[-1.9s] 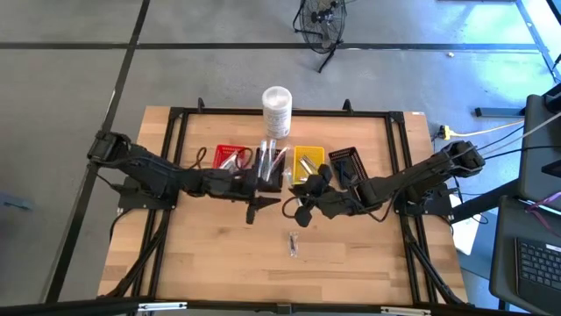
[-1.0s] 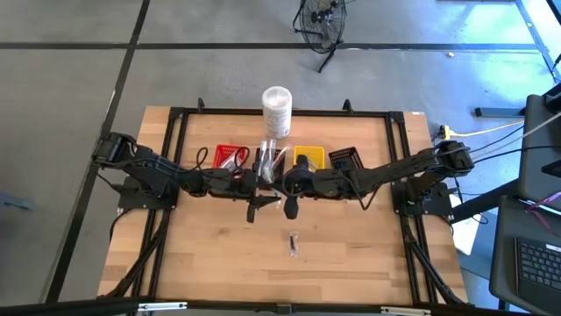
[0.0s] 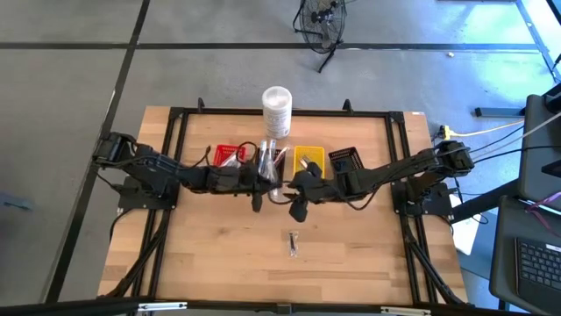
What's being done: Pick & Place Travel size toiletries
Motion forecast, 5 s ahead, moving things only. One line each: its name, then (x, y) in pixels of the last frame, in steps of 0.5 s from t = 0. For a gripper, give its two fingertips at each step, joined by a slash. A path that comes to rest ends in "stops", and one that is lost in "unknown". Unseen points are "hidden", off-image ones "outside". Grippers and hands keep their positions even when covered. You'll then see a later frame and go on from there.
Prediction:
plastic-wrapped toothbrush: (273, 176) (272, 170) (272, 164) stops
robot's left gripper: (278, 185)/(279, 186) (266, 166)/(266, 167) (262, 165)/(265, 168) (264, 154)/(268, 159) (268, 168)/(270, 175) (268, 181)/(270, 188) (268, 181)/(270, 187) (268, 181)/(269, 188) (265, 183)/(267, 190) (264, 195)/(265, 202) (262, 200)/(263, 207)
robot's right gripper: (283, 194)/(286, 186) (292, 198)/(297, 188) (292, 198)/(297, 188) (293, 209)/(298, 198) (295, 241)/(301, 230) (291, 246)/(299, 239) (288, 239)/(293, 233) (291, 236)/(291, 235) (290, 231)/(290, 231) (293, 221)/(293, 221) (299, 194)/(299, 194)

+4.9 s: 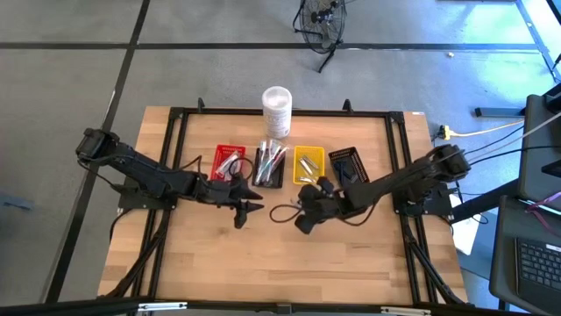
robot's left gripper: (263, 199)/(264, 206) (262, 199)/(263, 207) (262, 198)/(263, 205) (261, 190)/(263, 197) (235, 165)/(235, 166) (218, 163)/(218, 163) (214, 170)/(214, 170) (218, 176)/(218, 176) (219, 180)/(219, 181) stops
robot's right gripper: (298, 203)/(298, 203) (310, 163)/(310, 163) (309, 162)/(310, 162) (308, 164)/(311, 160) (318, 157)/(321, 150) (329, 173)/(329, 170) (342, 175)/(342, 174) (346, 178)/(346, 177) (346, 182)/(346, 181) stops

